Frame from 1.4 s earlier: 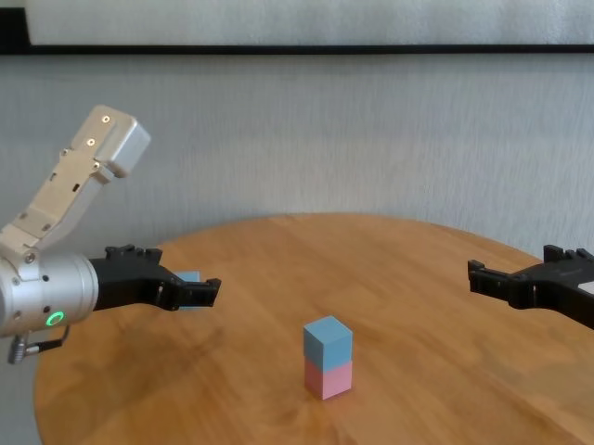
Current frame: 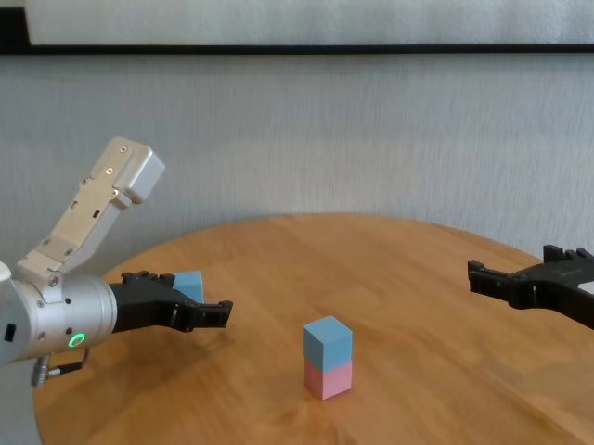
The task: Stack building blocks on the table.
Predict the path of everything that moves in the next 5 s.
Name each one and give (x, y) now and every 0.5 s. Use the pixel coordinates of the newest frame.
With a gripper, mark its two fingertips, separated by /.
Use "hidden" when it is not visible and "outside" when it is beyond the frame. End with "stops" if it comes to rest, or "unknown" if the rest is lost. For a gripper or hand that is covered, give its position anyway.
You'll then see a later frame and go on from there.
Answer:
light blue cube: (188, 289) (188, 289) (188, 289) (188, 289) (188, 289) (188, 289) (188, 289) (192, 290) (197, 286) (197, 284) (180, 261)
robot's left gripper: (165, 276)/(219, 300) (162, 270)/(216, 295) (158, 273)/(212, 297) (158, 275)/(211, 299) (158, 270)/(211, 294) (160, 270)/(213, 293) (162, 273)/(213, 295) (167, 276)/(209, 294) (174, 278)/(201, 290) (173, 277)/(194, 286) (159, 256)/(181, 266)

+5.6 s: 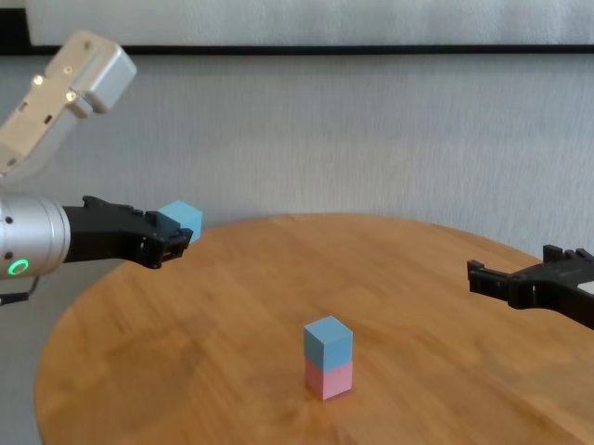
light blue cube: (180, 223) (207, 235) (251, 238) (311, 237) (321, 265) (331, 293) (333, 307) (325, 300) (320, 301) (319, 304) (324, 306)
robot's left gripper: (156, 219)/(179, 232) (183, 221)/(206, 236) (229, 227)/(252, 243) (282, 235)/(305, 251) (306, 264)/(329, 281) (309, 285)/(332, 301) (309, 293)/(332, 309) (303, 290)/(325, 305) (295, 292)/(317, 306) (299, 295)/(320, 308) (304, 296)/(325, 310)

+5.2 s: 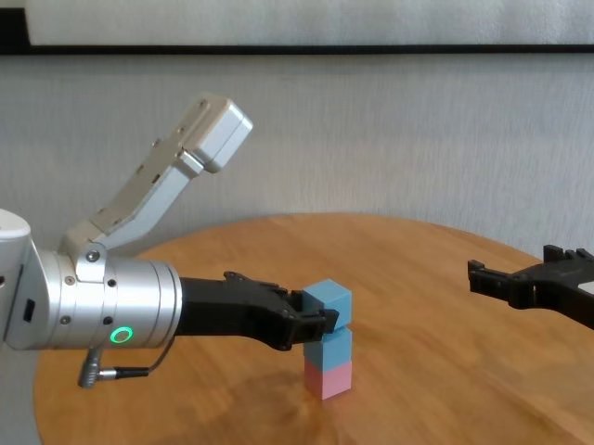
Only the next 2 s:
robot's left gripper: (304, 297)/(326, 311) (303, 299)/(324, 313) (300, 294)/(328, 312) (275, 254)/(320, 283) (180, 207)/(235, 239)

